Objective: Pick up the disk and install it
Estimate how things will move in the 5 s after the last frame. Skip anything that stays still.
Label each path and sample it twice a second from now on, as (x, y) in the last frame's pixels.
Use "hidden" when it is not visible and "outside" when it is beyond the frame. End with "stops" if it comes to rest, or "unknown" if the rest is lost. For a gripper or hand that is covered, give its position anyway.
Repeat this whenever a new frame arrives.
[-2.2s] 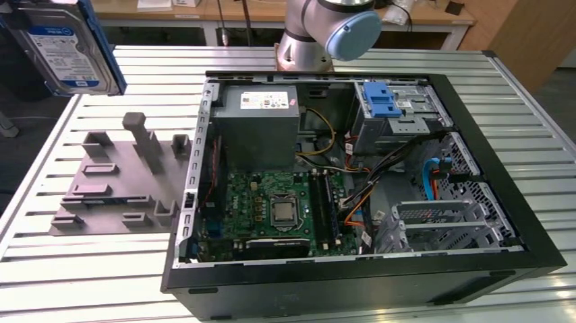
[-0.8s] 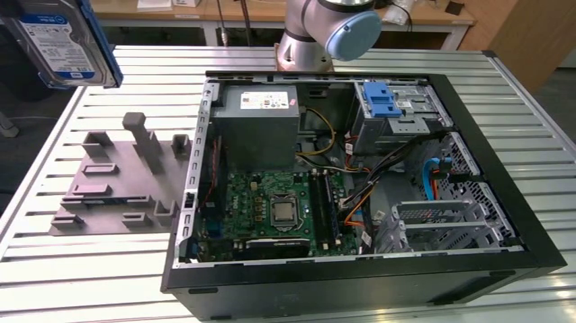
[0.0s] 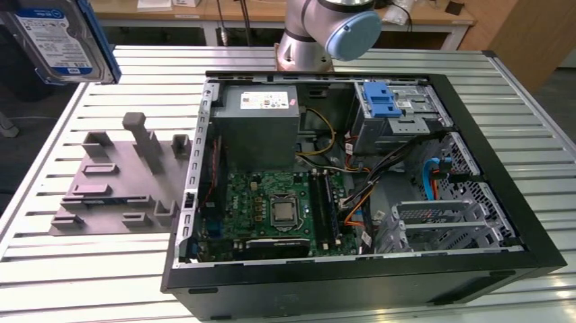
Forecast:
hard disk in blue caddy: (59, 35) (56, 30) (53, 26) (51, 22) (50, 19) (50, 18) (50, 18) (51, 18) (54, 18) (57, 18) (60, 18)

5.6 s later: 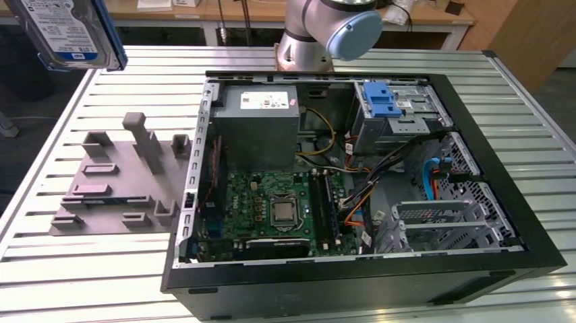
hard disk in blue caddy: (63, 18) (65, 18) (66, 18) (70, 19) (75, 21) (86, 25) stops

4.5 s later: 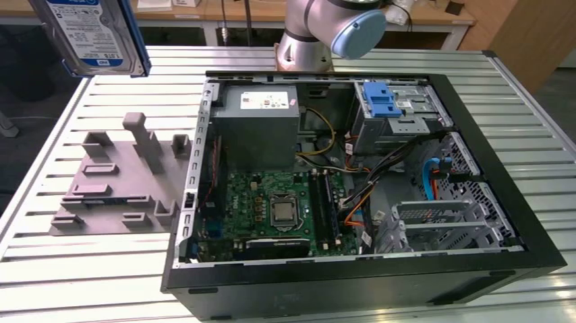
hard disk in blue caddy: (90, 24) (90, 24) (91, 24) (92, 24) (94, 24) (97, 24) (100, 24) (102, 24) (104, 24) stops

